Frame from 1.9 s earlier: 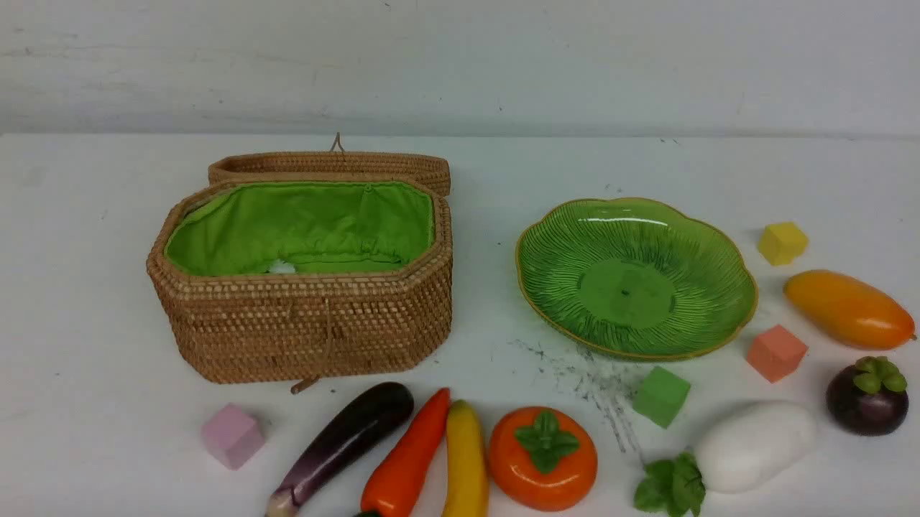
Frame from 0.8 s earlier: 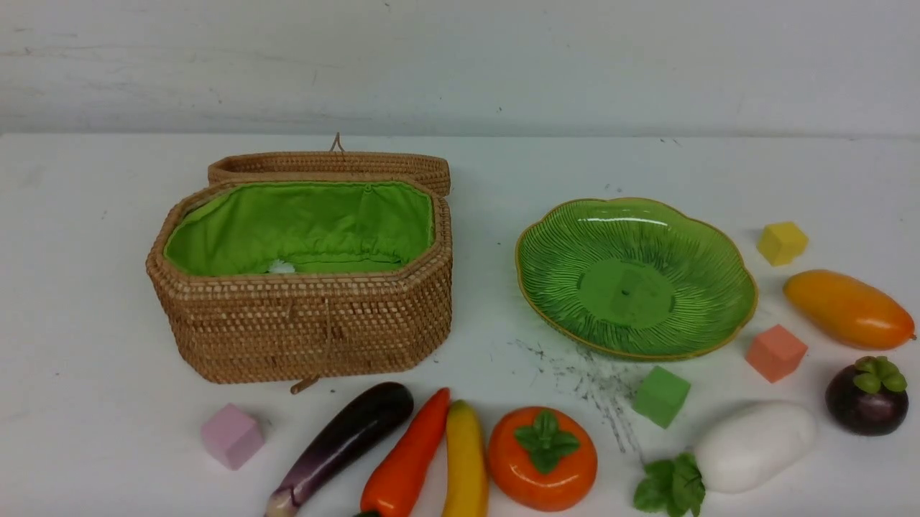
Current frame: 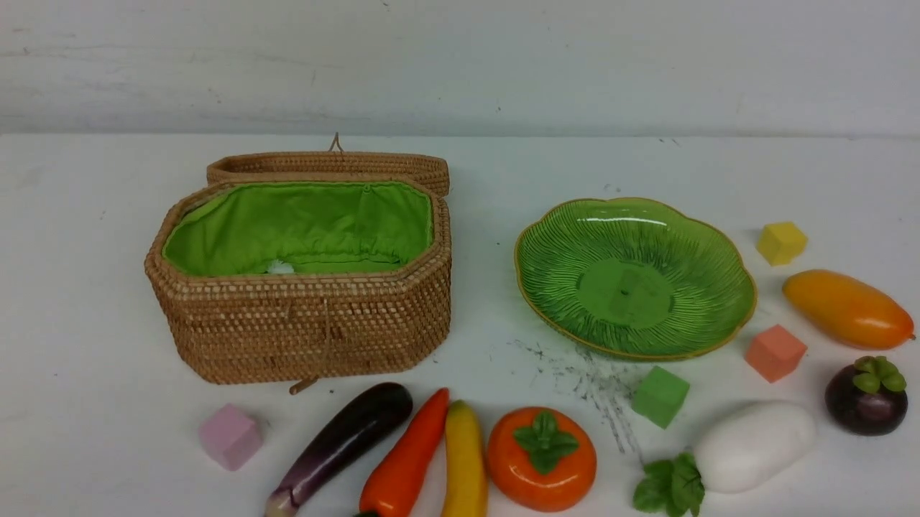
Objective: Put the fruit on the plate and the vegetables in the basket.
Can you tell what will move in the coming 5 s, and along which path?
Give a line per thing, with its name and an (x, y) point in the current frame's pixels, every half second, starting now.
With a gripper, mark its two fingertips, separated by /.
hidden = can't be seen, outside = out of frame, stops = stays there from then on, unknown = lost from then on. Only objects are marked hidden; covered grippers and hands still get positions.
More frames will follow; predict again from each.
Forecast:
purple eggplant: (344, 445) (344, 445) (344, 445) (344, 445) (340, 442) (310, 375) (266, 171) (306, 217) hidden hidden hidden
robot's left gripper: outside outside (146, 452)/(182, 454) (280, 409)/(335, 433) (313, 457)/(359, 487) (291, 405)/(321, 433) (247, 134)/(261, 177) (297, 175)/(319, 241) (280, 236)/(336, 270) (342, 450)/(396, 469) (362, 480)/(423, 495)

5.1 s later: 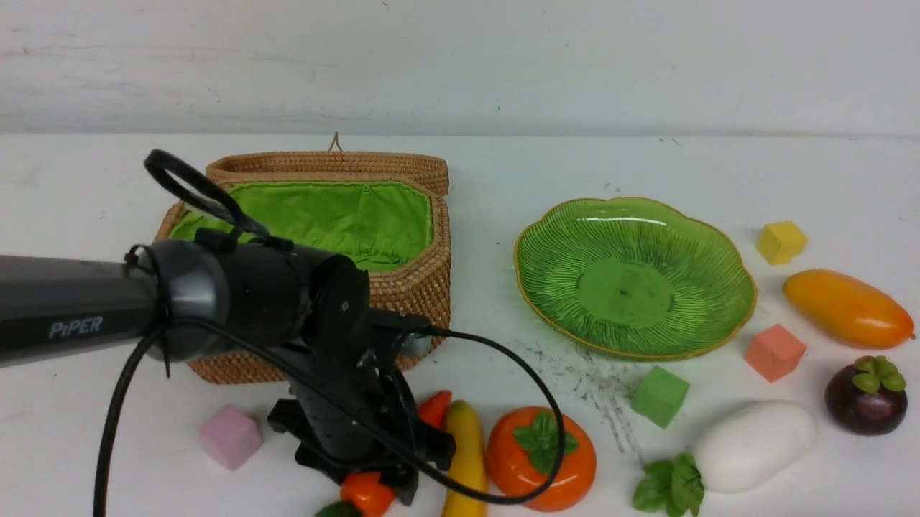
orange carrot with leaves: (390, 462) (291, 229) (281, 170) (289, 227) (306, 267) stops
yellow banana: (466, 467) (466, 467) (466, 467) (466, 467) (466, 467) (467, 468) (471, 472) hidden hidden (618, 218) (631, 250)
robot's left gripper: (362, 486)/(415, 501) (294, 283)/(330, 315) (275, 143)/(298, 182) (285, 192)/(310, 232) (270, 202)/(328, 248) outside outside outside outside (543, 314)/(575, 338) (619, 262)/(638, 288)

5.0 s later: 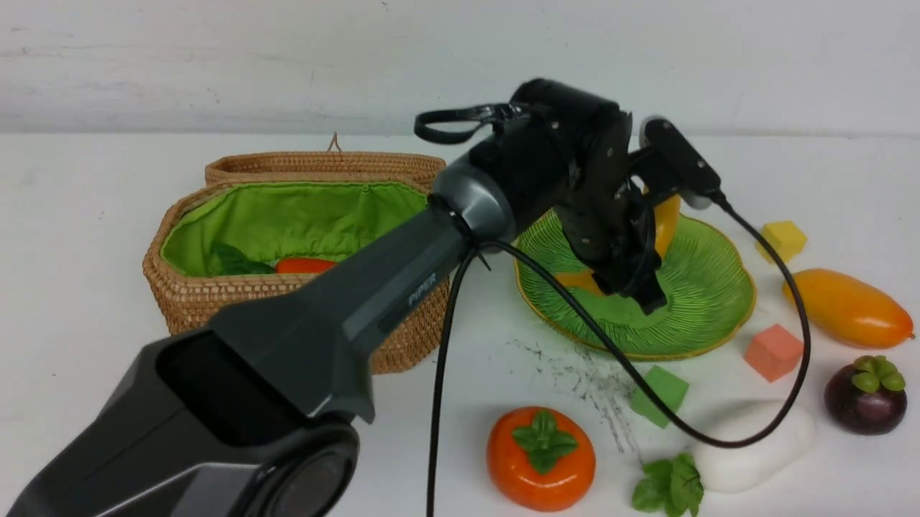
yellow banana: (631, 250) (630, 260) (618, 293) stops
robot's left gripper: (619, 262)/(638, 288) (616, 269)/(637, 299) (612, 221)/(657, 260) outside outside outside outside outside outside outside outside

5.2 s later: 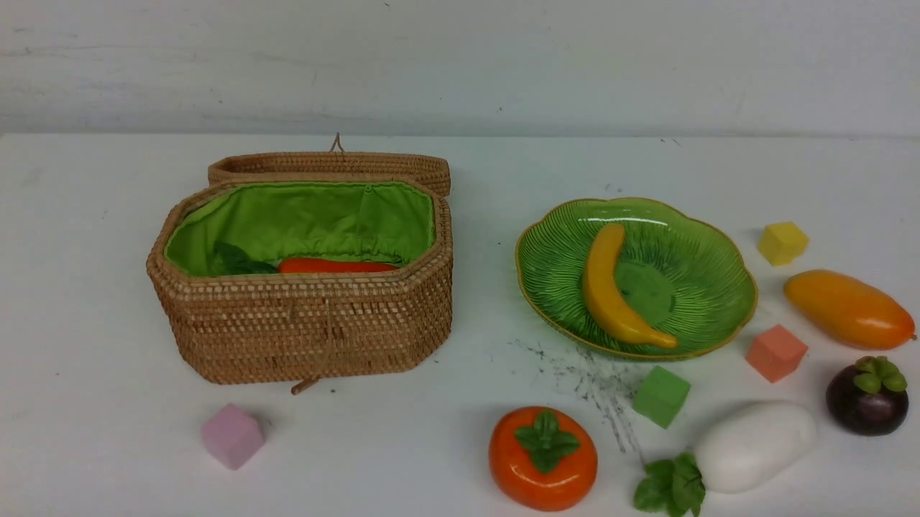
robot's right gripper: outside outside outside outside outside outside outside (756, 439)/(795, 452) (567, 406)/(627, 409) (538, 459)/(595, 460) (510, 466)/(555, 472)

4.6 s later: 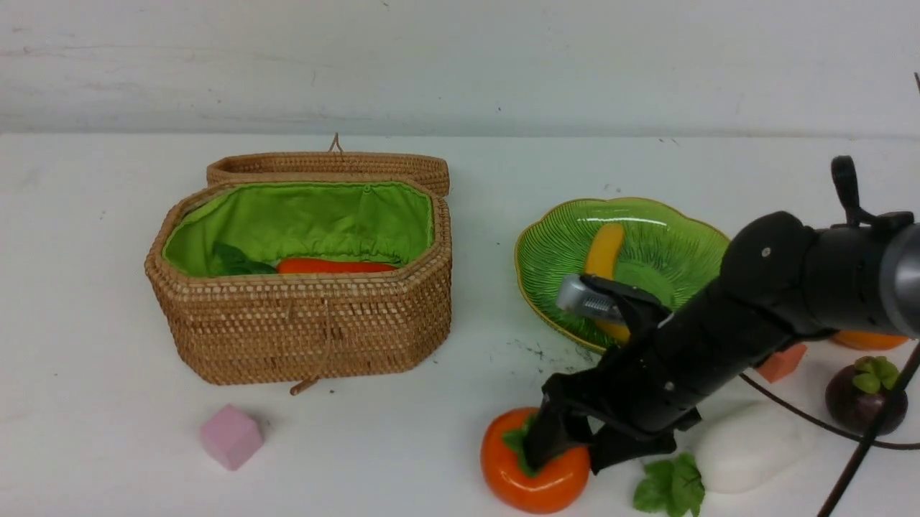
orange persimmon: (535, 460) (522, 462) (563, 345) (643, 253) (675, 254) (674, 276) (682, 278) (691, 281) stops
robot's right gripper: (530, 460)/(586, 463) (510, 468)/(555, 474) (517, 369)/(559, 378) (675, 201)/(714, 223) (661, 269)/(698, 292) (660, 258)/(711, 287) (761, 233)/(829, 265) (877, 391)/outside (834, 425)/(905, 491) (792, 415)/(858, 479) (747, 417)/(814, 472)

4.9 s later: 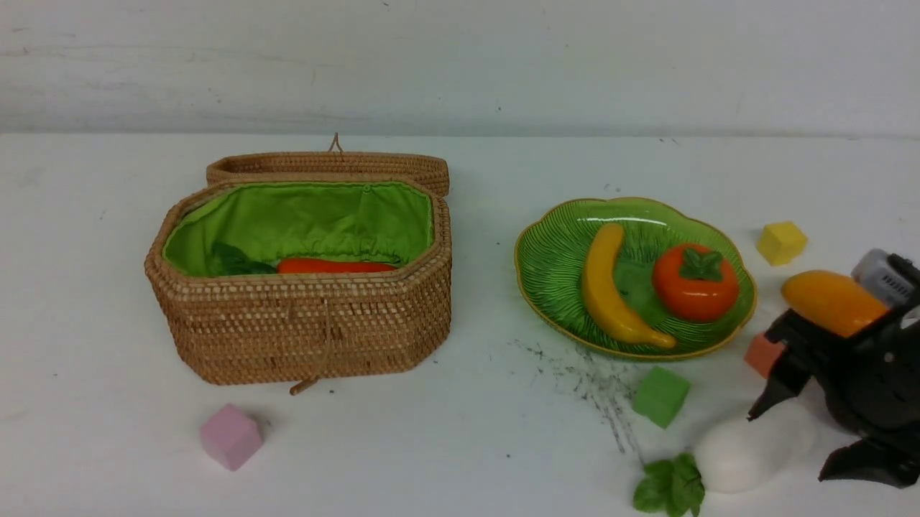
white radish with leaves: (735, 455) (747, 393) (759, 330) (591, 249) (376, 164) (309, 212) (297, 272) (287, 283) stops
robot's right gripper: (757, 409)/(825, 463) (732, 439)/(786, 485) (731, 351)/(793, 371) (525, 200)/(576, 190) (320, 145)/(362, 119) (284, 208)/(315, 171) (335, 130)/(378, 94) (684, 88)/(738, 82) (802, 276)/(872, 293) (841, 356)/(917, 375) (829, 381)/(904, 400)

